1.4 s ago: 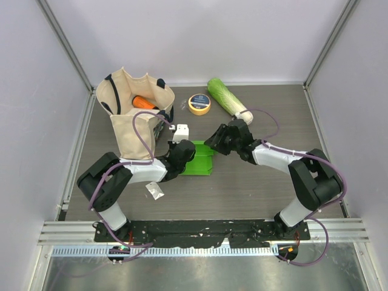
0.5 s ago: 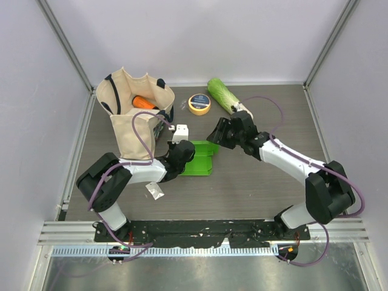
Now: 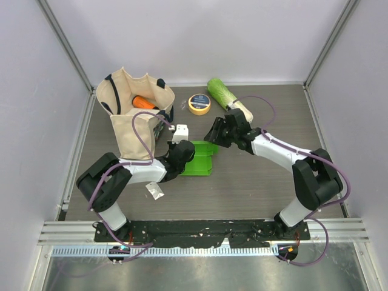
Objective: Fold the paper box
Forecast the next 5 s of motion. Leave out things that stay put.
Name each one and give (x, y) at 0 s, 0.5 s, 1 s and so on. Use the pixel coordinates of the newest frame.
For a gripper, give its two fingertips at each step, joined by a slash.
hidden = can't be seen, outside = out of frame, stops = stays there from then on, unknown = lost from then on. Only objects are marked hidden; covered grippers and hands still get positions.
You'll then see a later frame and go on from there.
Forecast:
robot's right gripper: (205, 140)/(213, 142) (202, 140)/(208, 143) (205, 141)/(205, 141) (209, 150)/(212, 151) (215, 154)/(215, 154) (213, 152)/(213, 152) (207, 150)/(207, 150) (205, 151)/(205, 151) (208, 157)/(211, 157) (207, 166)/(207, 166) (217, 147)/(226, 147)

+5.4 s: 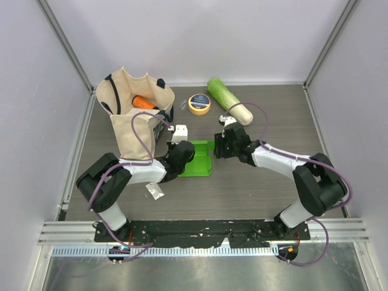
robot's left gripper: (178, 147)/(179, 147) (178, 147)/(178, 147) (178, 147)/(178, 147) (178, 147)/(179, 147) (178, 147)/(179, 147) (178, 147)/(179, 147) (178, 147)/(179, 147) (176, 146)/(177, 146) (174, 146)/(175, 146) (173, 147)/(174, 147) (171, 149)/(185, 149)
robot's right gripper: (215, 153)/(223, 151) (209, 150)/(209, 150) (209, 150)/(209, 150) (202, 152)/(202, 152) (207, 151)/(213, 151) (215, 151)/(223, 149) (211, 150)/(212, 150) (204, 151)/(204, 151) (200, 149)/(200, 149) (202, 151)/(202, 151) (212, 157)/(213, 157)

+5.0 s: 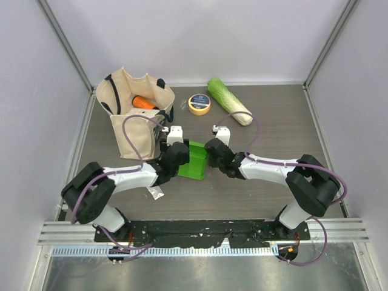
robot's left gripper: (171, 149)/(185, 149) (188, 159)/(189, 159) (200, 168)/(200, 168) (203, 166)/(203, 166) (205, 165)/(205, 165) (205, 166)/(205, 166) (205, 167)/(205, 167) (206, 167)/(206, 167) (205, 167)/(206, 167) (199, 168)/(202, 168) (200, 167)/(200, 167)
robot's right gripper: (212, 157)/(213, 157) (212, 156)/(212, 156) (212, 156)/(212, 156) (208, 153)/(208, 153) (205, 155)/(206, 155) (206, 152)/(216, 152) (214, 150)/(222, 148) (200, 156)/(205, 151) (197, 156)/(203, 149) (211, 144)/(220, 140) (215, 155)/(222, 152)

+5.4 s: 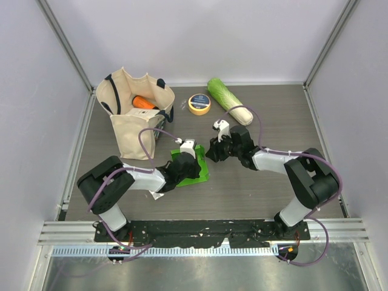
robot's left gripper: (200, 167)/(200, 167) (200, 167)/(200, 167) (200, 167)/(200, 167) (199, 168)/(200, 168) (184, 162)/(193, 164) (162, 172)/(171, 171) (170, 165)/(173, 165) (173, 161)/(174, 161) stops
robot's right gripper: (206, 155)/(211, 151) (199, 156)/(204, 151) (193, 156)/(197, 150) (190, 154)/(196, 148) (198, 152)/(207, 145) (208, 152)/(218, 148) (206, 156)/(213, 152) (204, 154)/(211, 149) (211, 163)/(218, 158) (206, 164)/(212, 159) (203, 165)/(208, 160)

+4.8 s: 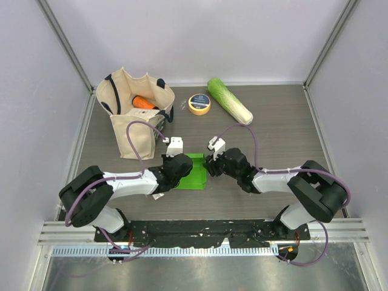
robot's right gripper: (204, 165)/(209, 160) (202, 162)/(206, 159) (202, 158)/(204, 157) (202, 156)/(202, 156) (206, 159)/(207, 159) (202, 160)/(208, 157) (201, 157)/(206, 155) (202, 152)/(203, 151) (201, 156)/(210, 154) (211, 163)/(222, 158) (202, 162)/(210, 157)

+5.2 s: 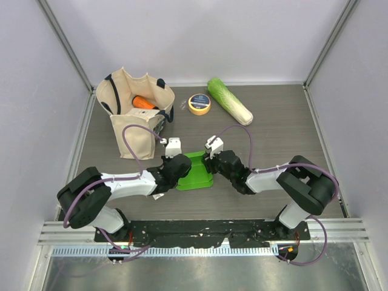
robot's left gripper: (177, 163)/(178, 163) (176, 163)/(176, 163) (178, 163)/(178, 163) (178, 163)/(178, 163) (178, 163)/(179, 163) (178, 163)/(179, 163) (178, 164)/(179, 164) (180, 165)/(181, 165) (176, 165)/(186, 165) (177, 173)/(187, 174) (199, 177)/(212, 188)
robot's right gripper: (202, 160)/(208, 156) (203, 154)/(204, 153) (203, 157)/(213, 155) (209, 166)/(217, 161) (206, 162)/(212, 159) (205, 153)/(205, 153) (203, 149)/(204, 149) (203, 160)/(217, 155) (213, 174)/(222, 172) (210, 177)/(217, 177) (213, 173)/(213, 173)

